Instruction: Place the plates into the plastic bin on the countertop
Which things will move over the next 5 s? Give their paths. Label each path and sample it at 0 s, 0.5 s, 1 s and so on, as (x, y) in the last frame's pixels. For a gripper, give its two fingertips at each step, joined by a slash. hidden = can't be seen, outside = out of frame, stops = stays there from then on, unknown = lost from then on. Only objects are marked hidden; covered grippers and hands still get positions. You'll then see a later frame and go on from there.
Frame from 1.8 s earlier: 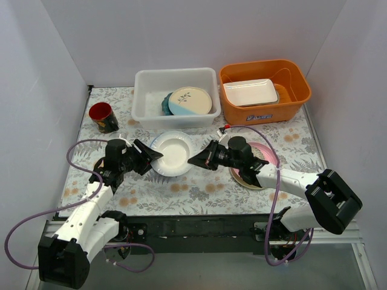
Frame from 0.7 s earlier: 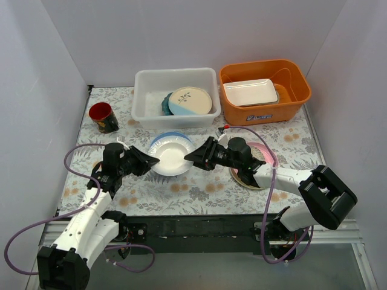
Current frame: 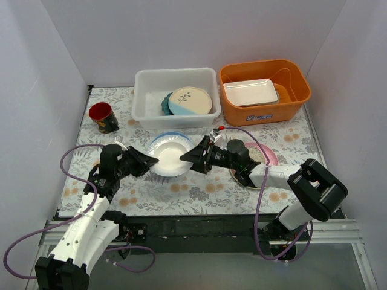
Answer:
white deep plate: (171, 155) (174, 140) (177, 125) (184, 101) (189, 91) (191, 91) (192, 96) (192, 99) stops
robot's left gripper: (156, 161)/(157, 159) (157, 159)/(158, 158) (162, 128)/(163, 127) (170, 104)/(172, 102) (177, 95)/(178, 93) (177, 95)/(179, 93) (178, 103)/(182, 98) (171, 101)/(183, 88) (163, 104)/(176, 90) (156, 112)/(169, 99) (151, 136)/(164, 124)
robot's right gripper: (180, 157)/(185, 165) (187, 153)/(193, 160) (201, 147)/(208, 153) (203, 149)/(209, 156) (201, 150)/(207, 157) (201, 150)/(207, 158) (201, 151)/(207, 158) (201, 151)/(207, 159) (200, 158)/(208, 167) (197, 158)/(205, 166) (193, 159)/(201, 166)

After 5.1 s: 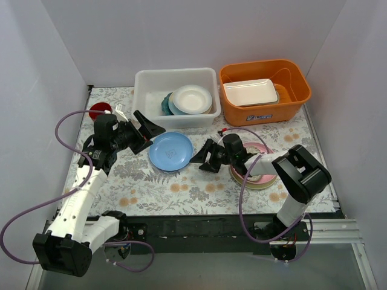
blue plate: (171, 151) (171, 151) (172, 150) (173, 149) (176, 149) (181, 143) (182, 147) (179, 151) (177, 151) (178, 147) (178, 146)
robot's left gripper: (152, 142)/(164, 129) (154, 153)/(165, 140) (154, 156)/(164, 143) (153, 159)/(164, 147) (149, 164)/(162, 152) (145, 165)/(159, 153) (152, 161)/(164, 150) (159, 153)/(160, 152) stops
robot's right gripper: (191, 160)/(199, 167) (188, 161)/(192, 165) (187, 162)/(188, 162) (188, 162)/(188, 162) (193, 162)/(193, 162) (200, 154)/(200, 154) (201, 157)/(201, 157) (198, 161)/(198, 161) (197, 158)/(197, 158) (187, 157)/(197, 162) (187, 156)/(198, 161)

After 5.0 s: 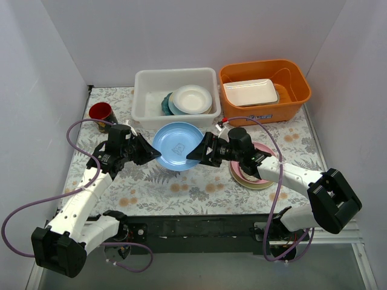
blue plate: (178, 146) (179, 146) (184, 133) (189, 116) (194, 95) (191, 91) (191, 93) stops
robot's left gripper: (159, 154)/(160, 153) (160, 153)/(161, 152) (164, 141)/(165, 140) (170, 123)/(171, 123) (176, 100)/(177, 99) (174, 97)/(175, 96) (172, 101)/(178, 96) (166, 100)/(181, 89) (167, 95)/(182, 83) (189, 126)/(206, 118) (211, 155)/(230, 150)
robot's right gripper: (187, 156)/(198, 161) (188, 154)/(199, 159) (191, 153)/(202, 157) (194, 149)/(204, 155) (197, 150)/(207, 155) (199, 149)/(209, 155) (200, 150)/(210, 156) (202, 150)/(213, 156) (209, 148)/(220, 153) (232, 142)/(244, 149) (253, 146)/(264, 156)

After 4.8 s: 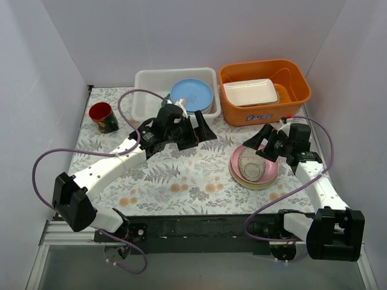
small speckled plate: (252, 164) (252, 164) (252, 164) (251, 164) (249, 162) (232, 162) (233, 164) (232, 157) (230, 151) (226, 148) (224, 147)
pink plate: (255, 163) (255, 163) (255, 163) (255, 163) (255, 163) (242, 164) stops
robot's left gripper: (198, 144)/(216, 137) (216, 160)/(235, 155) (215, 161)/(234, 155) (213, 163)/(232, 157) (213, 164)/(232, 158) (213, 165)/(232, 158) (210, 168)/(229, 162) (208, 170)/(227, 164) (211, 171)/(228, 166) (216, 168)/(226, 164) (221, 163)/(223, 163)
robot's right gripper: (244, 143)/(256, 152) (257, 150)/(269, 161) (257, 159)/(269, 169) (258, 163)/(266, 171) (257, 167)/(260, 169) (243, 168)/(243, 168) (243, 169)/(243, 169) (244, 163)/(244, 163) (241, 155)/(241, 155) (234, 156)/(234, 156) (233, 155)/(233, 155)

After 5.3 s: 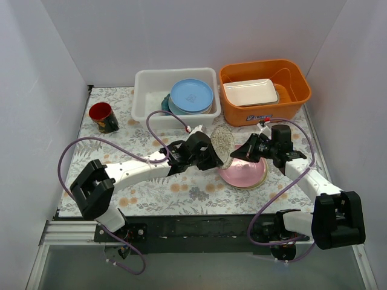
small speckled plate: (223, 147) (214, 151) (208, 150) (198, 136) (191, 105) (193, 95) (195, 85) (193, 95) (194, 98) stops
robot's left gripper: (219, 163)/(221, 162) (210, 167)/(213, 167) (207, 167)/(210, 166) (198, 156)/(201, 155) (192, 119)/(194, 117) (195, 101)/(197, 100) (195, 101)/(197, 99) (187, 107)/(198, 97) (182, 102)/(196, 90) (181, 100)/(196, 88) (183, 128)/(198, 117)
robot's right gripper: (231, 154)/(231, 154) (225, 149)/(232, 154) (225, 148)/(233, 153) (225, 147)/(234, 153) (225, 150)/(234, 155) (224, 153)/(233, 159) (224, 153)/(233, 159) (224, 153)/(233, 159) (224, 153)/(233, 159) (224, 154)/(234, 160) (237, 151)/(248, 157)

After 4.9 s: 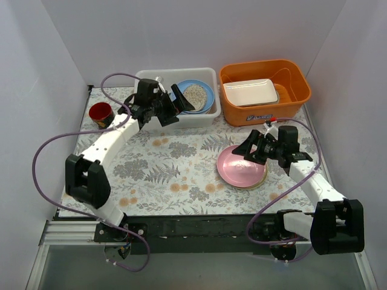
pink plate: (241, 166) (241, 166) (241, 166) (241, 166) (241, 166) (241, 166) (241, 166) (241, 154) (228, 154) (219, 155) (216, 155)
robot's left gripper: (179, 119)/(194, 108) (192, 160)/(208, 151) (198, 166)/(214, 156) (199, 165)/(214, 155) (199, 165)/(214, 155) (199, 165)/(214, 155) (199, 165)/(214, 155) (198, 166)/(214, 156) (198, 166)/(213, 156) (200, 164)/(211, 157) (200, 164)/(202, 163)
robot's right gripper: (233, 151)/(244, 157) (248, 154)/(260, 161) (259, 156)/(270, 162) (259, 164)/(268, 169) (258, 172)/(263, 176) (259, 175)/(259, 175) (259, 175)/(259, 175) (259, 163)/(259, 163) (247, 162)/(247, 162) (237, 161)/(237, 161) (234, 160)/(235, 160)

